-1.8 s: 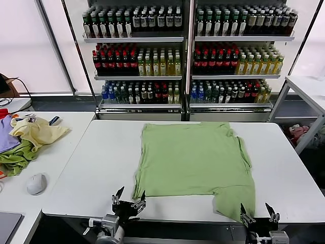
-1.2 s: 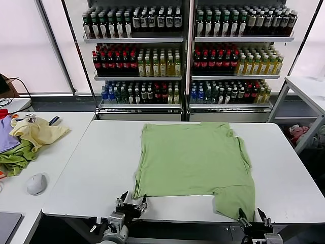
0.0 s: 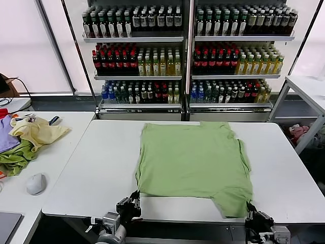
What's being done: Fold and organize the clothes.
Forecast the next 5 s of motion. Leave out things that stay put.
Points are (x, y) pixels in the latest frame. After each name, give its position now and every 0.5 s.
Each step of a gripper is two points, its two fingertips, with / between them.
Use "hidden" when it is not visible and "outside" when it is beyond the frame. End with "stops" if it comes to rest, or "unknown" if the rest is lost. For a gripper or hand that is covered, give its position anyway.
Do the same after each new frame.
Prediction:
light green shirt: (196, 163) (195, 156) (195, 150) (194, 148) (194, 147) (194, 147) (194, 147) (194, 148) (194, 152) (194, 163) (193, 174)
robot's left gripper: (137, 192)/(139, 193) (137, 180)/(139, 181) (139, 167)/(140, 167) (140, 161)/(142, 161) (132, 156)/(143, 161) (131, 160)/(148, 166) (135, 164)/(150, 168) (142, 168)/(148, 169) (141, 170)/(143, 171) (139, 183)/(140, 184) (133, 198)/(136, 199)
robot's right gripper: (250, 199)/(249, 199) (253, 174)/(251, 174) (256, 157)/(254, 157) (250, 150)/(248, 150) (252, 149)/(240, 151) (270, 159)/(249, 161) (259, 170)/(245, 171) (247, 175)/(245, 175) (251, 174)/(250, 174) (257, 187)/(255, 188) (263, 200)/(256, 201)

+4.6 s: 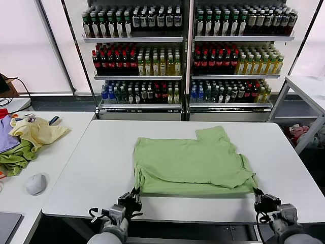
light green shirt: (194, 166) (193, 176) (193, 176) (193, 176) (193, 176) (192, 175) (191, 174) (191, 174) (191, 174) (191, 179) (192, 184)
robot's left gripper: (137, 187)/(139, 187) (132, 199)/(137, 201) (122, 184)/(140, 188) (125, 154)/(144, 157) (129, 144)/(146, 147) (131, 148)/(147, 150) (136, 151)/(144, 152) (140, 152)/(141, 152) (137, 147)/(139, 147) (139, 160)/(140, 161) (135, 169)/(143, 172)
robot's right gripper: (258, 192)/(256, 192) (266, 197)/(256, 198) (267, 169)/(244, 171) (245, 143)/(226, 144) (236, 133)/(219, 134) (233, 136)/(218, 137) (225, 141)/(220, 141) (222, 139)/(221, 139) (232, 133)/(230, 133) (245, 149)/(243, 149) (247, 164)/(241, 164)

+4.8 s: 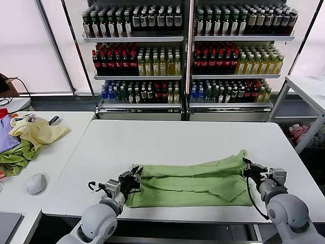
light green shirt: (192, 184) (192, 184) (192, 184) (191, 184) (184, 184) (144, 179) (134, 176) (147, 176) (152, 177) stops
robot's left gripper: (138, 168)/(141, 169) (129, 169)/(144, 173) (124, 173)/(143, 174) (127, 179)/(139, 178) (128, 178)/(130, 178) (94, 165)/(95, 165) (83, 149)/(85, 149) (128, 150)/(130, 150) (158, 155)/(160, 154) (162, 156)/(173, 154) (124, 164)/(142, 163)
robot's right gripper: (246, 160)/(244, 160) (252, 168)/(238, 168) (256, 172)/(235, 172) (255, 170)/(235, 171) (257, 168)/(236, 169) (256, 165)/(235, 165) (256, 166)/(235, 166) (255, 166)/(234, 167) (255, 166)/(234, 167) (253, 166)/(232, 167) (252, 166)/(231, 167)

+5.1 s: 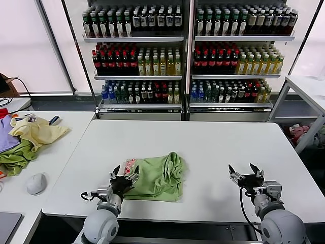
light green shirt: (152, 178) (152, 178) (153, 178) (126, 171) (98, 164) (107, 163) (129, 165) (146, 167) (148, 168) (149, 168) (152, 167)
robot's left gripper: (120, 166)/(139, 166) (119, 176)/(134, 177) (128, 179)/(132, 179) (126, 173)/(127, 173) (88, 156)/(89, 155) (88, 138)/(89, 137) (144, 154)/(145, 154) (173, 159)/(182, 160) (154, 158)/(173, 159) (117, 162)/(138, 161) (108, 166)/(129, 165)
robot's right gripper: (252, 166)/(231, 167) (253, 166)/(232, 167) (255, 166)/(234, 167) (256, 165)/(234, 166) (255, 163)/(234, 163) (255, 163)/(233, 163) (258, 163)/(235, 163) (255, 160)/(233, 161) (227, 158)/(207, 159) (195, 158)/(177, 158) (181, 160)/(171, 159)

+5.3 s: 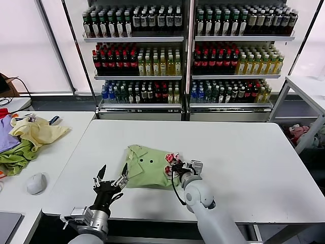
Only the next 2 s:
light green shirt: (153, 167) (184, 157) (201, 154) stops
robot's left gripper: (105, 168)/(127, 166) (106, 171)/(128, 168) (111, 172)/(132, 171) (115, 172)/(138, 172) (119, 171)/(141, 173)
robot's right gripper: (177, 161)/(173, 160) (201, 148)/(199, 148) (235, 139)/(225, 141) (263, 154)/(240, 157) (266, 164)/(241, 167)

